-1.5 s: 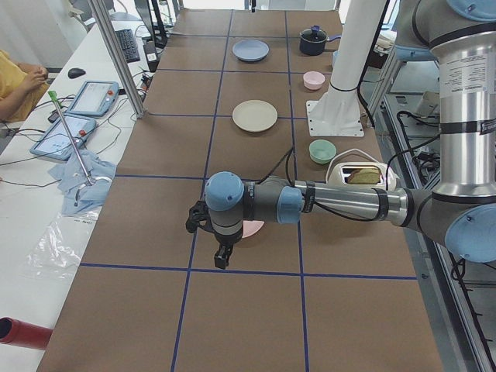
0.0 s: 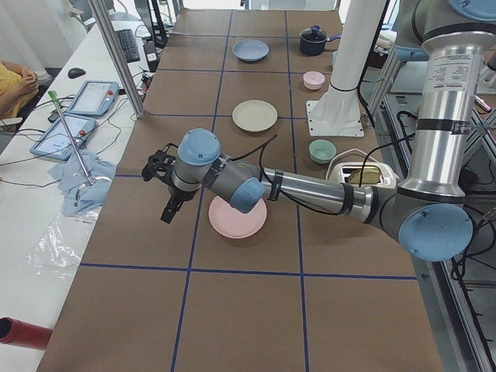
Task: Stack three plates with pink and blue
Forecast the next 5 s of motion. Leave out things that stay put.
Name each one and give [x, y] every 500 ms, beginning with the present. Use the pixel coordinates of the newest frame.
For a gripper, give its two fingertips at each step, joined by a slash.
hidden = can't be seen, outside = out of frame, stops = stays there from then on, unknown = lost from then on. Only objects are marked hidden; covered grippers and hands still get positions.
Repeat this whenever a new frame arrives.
pink plate: [237, 213] [237, 213] [237, 213] [237, 212] [239, 205] [241, 199] [235, 165] [236, 136] [245, 122] [253, 114] [254, 115]
robot's left gripper: [170, 218]/[184, 195] [186, 218]/[199, 196] [210, 230]/[218, 210] [224, 245]/[231, 225] [229, 240]/[231, 235] [231, 228]/[232, 227] [229, 187]/[230, 186] [231, 141]/[231, 141] [247, 124]/[247, 123] [251, 127]/[251, 126] [248, 128]/[249, 118]
robot's right gripper: [242, 9]/[237, 3] [241, 18]/[236, 12] [241, 22]/[236, 16] stops

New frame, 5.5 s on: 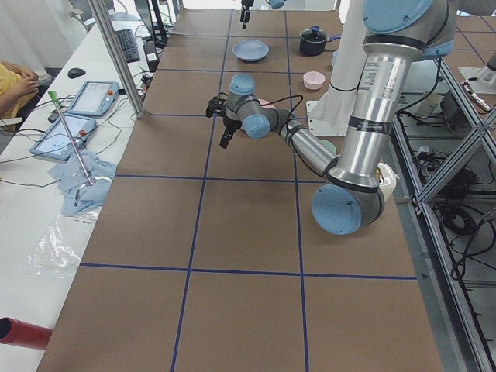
blue plate: [250, 50] [250, 50] [250, 50] [245, 52] [237, 55] [233, 61] [242, 81] [249, 99] [253, 109] [254, 113] [254, 113]
robot's left gripper: [222, 150]/[231, 134] [206, 171]/[219, 157] [205, 172]/[219, 158] [205, 172]/[219, 158] [204, 173]/[218, 158] [200, 200]/[211, 181] [197, 249]/[208, 224] [202, 251]/[213, 225] [203, 252]/[214, 226] [210, 260]/[219, 234] [225, 275]/[231, 248]
robot's right gripper: [244, 31]/[242, 25] [251, 42]/[249, 37] [253, 45]/[252, 40] [252, 44]/[252, 44] [242, 47]/[242, 47] [231, 48]/[231, 48] [238, 68]/[238, 68] [254, 88]/[254, 87] [257, 95]/[257, 93] [242, 84]/[244, 77] [227, 54]/[226, 46]

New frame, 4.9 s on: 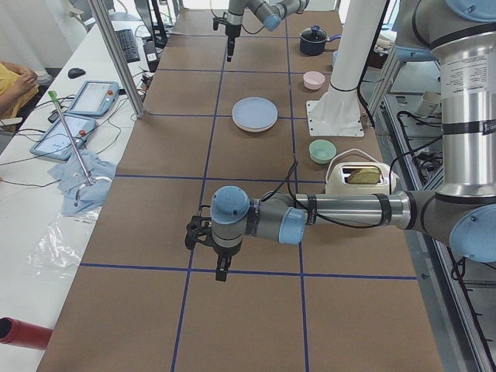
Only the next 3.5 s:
robot's right gripper: [229, 60]/[229, 53] [223, 26]/[219, 20] [240, 15]/[238, 8] [245, 10]/[243, 3] [248, 11]/[247, 4] stops

